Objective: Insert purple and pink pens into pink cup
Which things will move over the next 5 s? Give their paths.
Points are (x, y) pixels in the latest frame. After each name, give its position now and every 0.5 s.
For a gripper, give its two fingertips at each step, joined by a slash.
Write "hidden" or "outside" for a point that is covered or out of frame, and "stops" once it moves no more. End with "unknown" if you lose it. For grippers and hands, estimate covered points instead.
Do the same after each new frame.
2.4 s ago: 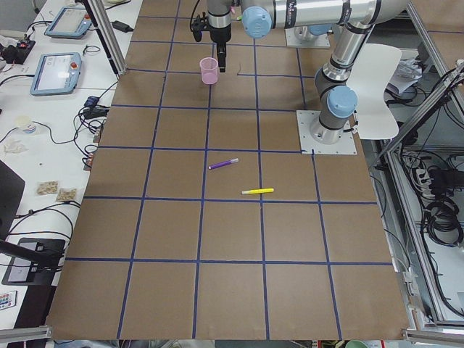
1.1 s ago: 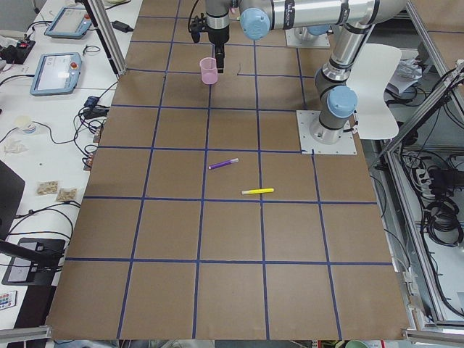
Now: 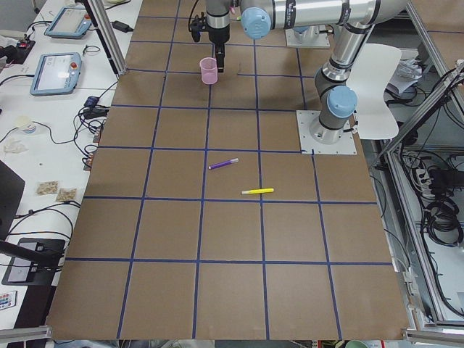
robot's left gripper: (221, 73)/(221, 58) (221, 73)/(221, 58) (221, 74)/(221, 59) (221, 75)/(220, 60) (220, 75)/(220, 60) (220, 75)/(220, 60) (220, 75)/(219, 60) (219, 74)/(218, 59) (218, 79)/(216, 64) (215, 123)/(211, 105) (215, 155)/(210, 137)
robot's right gripper: outside outside outside (234, 1)/(223, 3) (236, 2)/(225, 5) (236, 3)/(225, 5) (234, 5)/(227, 6) (234, 6)/(228, 7) (233, 6)/(228, 7) (232, 5)/(229, 5) outside

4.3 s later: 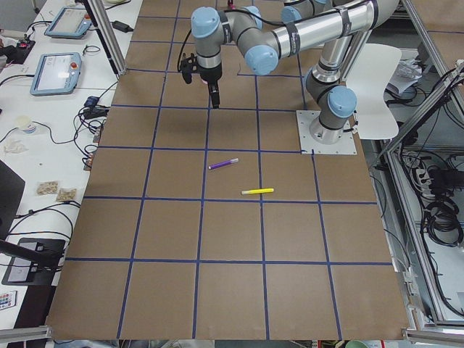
purple pen: (223, 164) (223, 164) (223, 164) (223, 164) (223, 164) (223, 164) (222, 163) (213, 149) (204, 135) (196, 119) (194, 89)
pink pen: hidden hidden hidden hidden (213, 17) (210, 32) (207, 49) hidden hidden hidden hidden
robot's left gripper: (216, 108)/(213, 91) (215, 147)/(210, 129) (214, 164)/(209, 146) (215, 170)/(210, 153) (214, 173)/(210, 159) (213, 172)/(210, 163) (211, 169)/(210, 166) (197, 159)/(196, 156) (185, 133)/(185, 130) (182, 122)/(182, 119) (178, 90)/(177, 87)
robot's right gripper: (232, 6)/(230, 6) outside outside outside (215, 11)/(212, 11) (209, 29)/(206, 28) (210, 41)/(207, 40) (212, 45)/(209, 44) (216, 46)/(206, 44) (216, 33)/(199, 28) outside

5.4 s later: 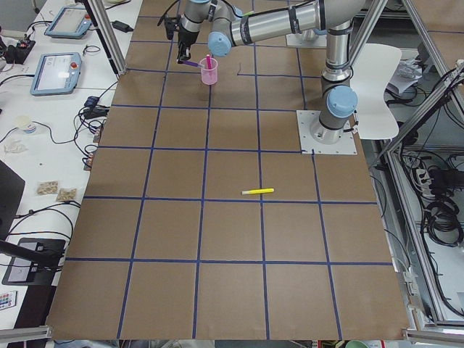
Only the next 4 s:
purple pen: (192, 64) (203, 58) (205, 60) (206, 64) (207, 67) (207, 70) stops
robot's left gripper: (180, 64)/(180, 61) (192, 58)/(191, 55) (193, 60)/(192, 57) (197, 64)/(196, 62) (198, 65)/(197, 62) (198, 66)/(194, 54) (197, 67)/(193, 54) (207, 74)/(206, 61) (217, 76)/(218, 62)

